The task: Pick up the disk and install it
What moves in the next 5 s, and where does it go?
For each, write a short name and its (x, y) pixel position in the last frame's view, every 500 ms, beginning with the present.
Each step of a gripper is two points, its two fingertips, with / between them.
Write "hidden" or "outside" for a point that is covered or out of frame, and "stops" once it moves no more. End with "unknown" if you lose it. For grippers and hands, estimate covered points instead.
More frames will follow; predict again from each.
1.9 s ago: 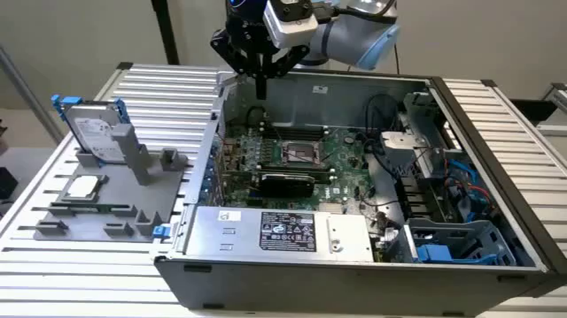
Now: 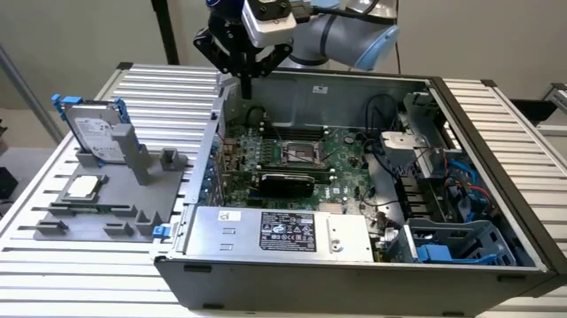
gripper: (249, 96)/(249, 96) (233, 96)/(233, 96) (218, 95)/(218, 95) (203, 94)/(203, 94) (188, 92)/(188, 92) (173, 90)/(173, 90) (159, 88)/(159, 88) (145, 85)/(145, 85) (131, 84)/(131, 84) (117, 84)/(117, 84) (104, 84)/(104, 84)

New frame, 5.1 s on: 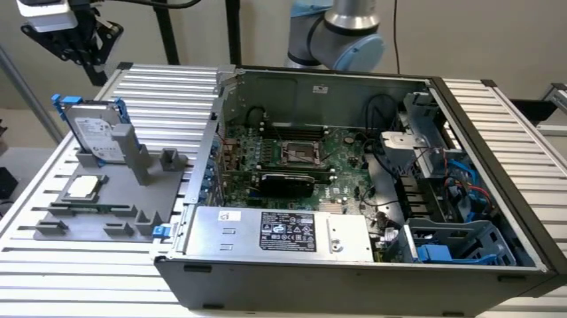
gripper: (101, 84)/(101, 84) (88, 85)/(88, 85) (76, 85)/(76, 85) (65, 84)/(65, 84) stops

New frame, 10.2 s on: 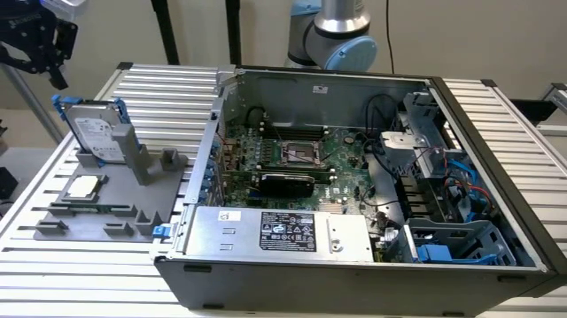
gripper: (60, 88)/(60, 88) (60, 89)/(60, 89) (60, 89)/(60, 89) (60, 89)/(60, 89) (63, 89)/(63, 89) (63, 90)/(63, 90) (63, 90)/(63, 90) (65, 90)/(65, 90) (67, 91)/(67, 91) (74, 70)/(51, 100) (74, 71)/(50, 101)

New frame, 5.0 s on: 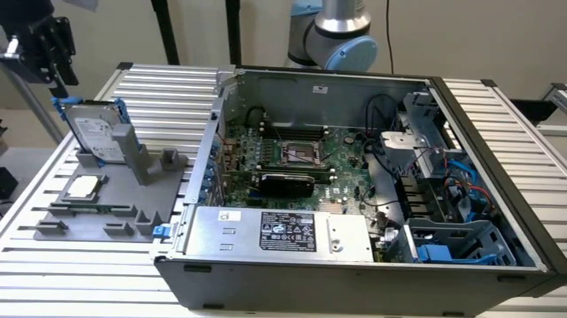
gripper: (74, 71)/(50, 101) (76, 74)/(53, 104) (78, 78)/(57, 108) (81, 82)/(59, 112) (83, 86)/(61, 117) (84, 91)/(63, 122) (86, 95)/(66, 126) (88, 96)/(68, 127) stops

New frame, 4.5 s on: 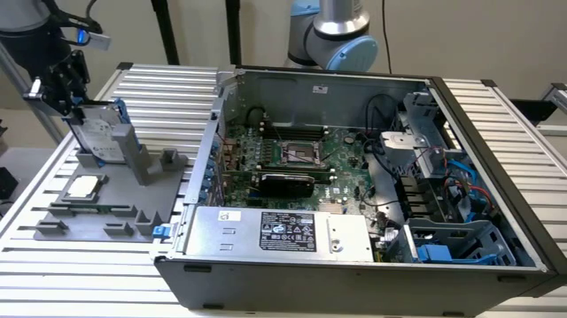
gripper: (88, 97)/(68, 129) (88, 98)/(68, 129) (82, 118)/(82, 118) stops

